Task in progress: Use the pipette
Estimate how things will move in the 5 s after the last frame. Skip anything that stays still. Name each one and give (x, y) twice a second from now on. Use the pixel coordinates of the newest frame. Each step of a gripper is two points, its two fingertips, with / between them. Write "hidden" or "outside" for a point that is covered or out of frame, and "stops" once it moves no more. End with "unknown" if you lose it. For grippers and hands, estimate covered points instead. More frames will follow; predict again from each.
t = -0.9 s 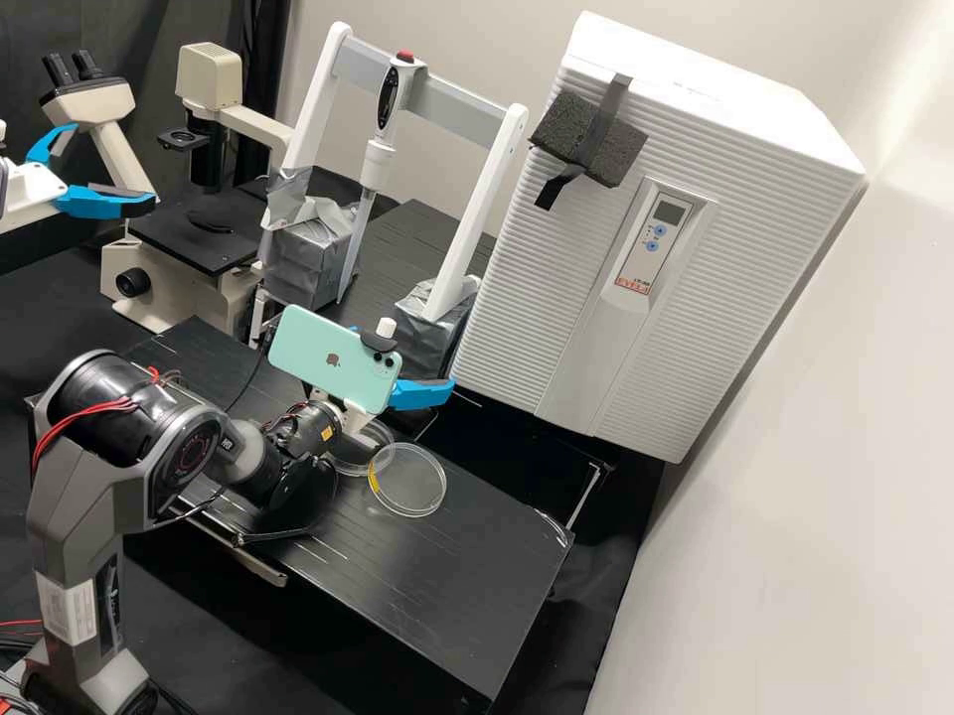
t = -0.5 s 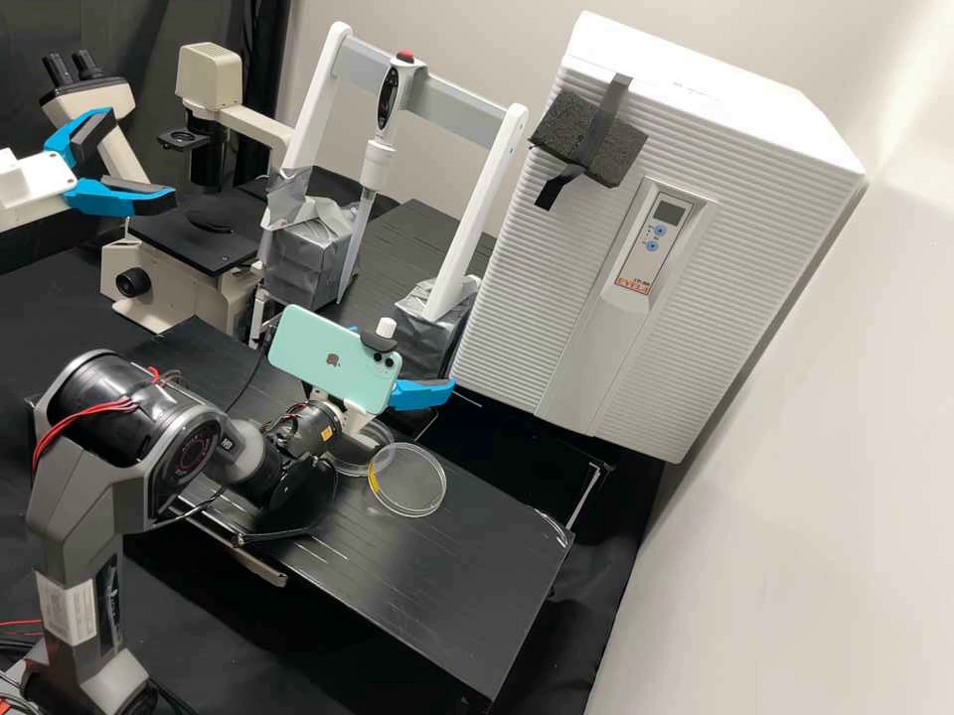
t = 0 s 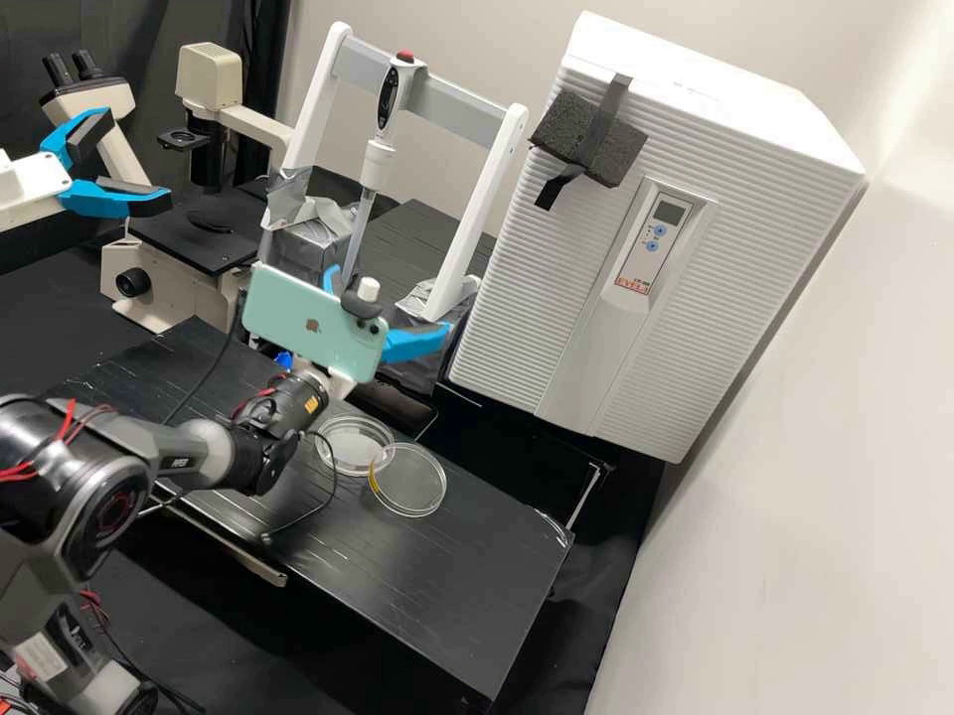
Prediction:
white pipette with red button: (374, 170) (374, 170) (374, 170) (374, 170) (374, 170) (374, 170) (374, 170) (374, 165) (378, 155) (383, 145) (373, 161)
robot's left gripper: (145, 196)/(92, 120) (144, 213)/(92, 136) (141, 206)/(84, 130) (143, 209)/(85, 134) (145, 210)/(86, 136) (145, 210)/(85, 136) (143, 208)/(83, 134) (142, 205)/(81, 133) (140, 203)/(79, 132) (140, 203)/(80, 133) (170, 255)/(120, 182)
robot's right gripper: (445, 340)/(338, 282) (415, 229)/(296, 181) (440, 190)/(328, 144) (411, 163)/(377, 151) (415, 158)/(382, 146) (410, 165)/(377, 153) (405, 164)/(371, 152) (404, 164)/(370, 152) (397, 160)/(363, 149) (413, 135)/(379, 118) (400, 159)/(364, 137)

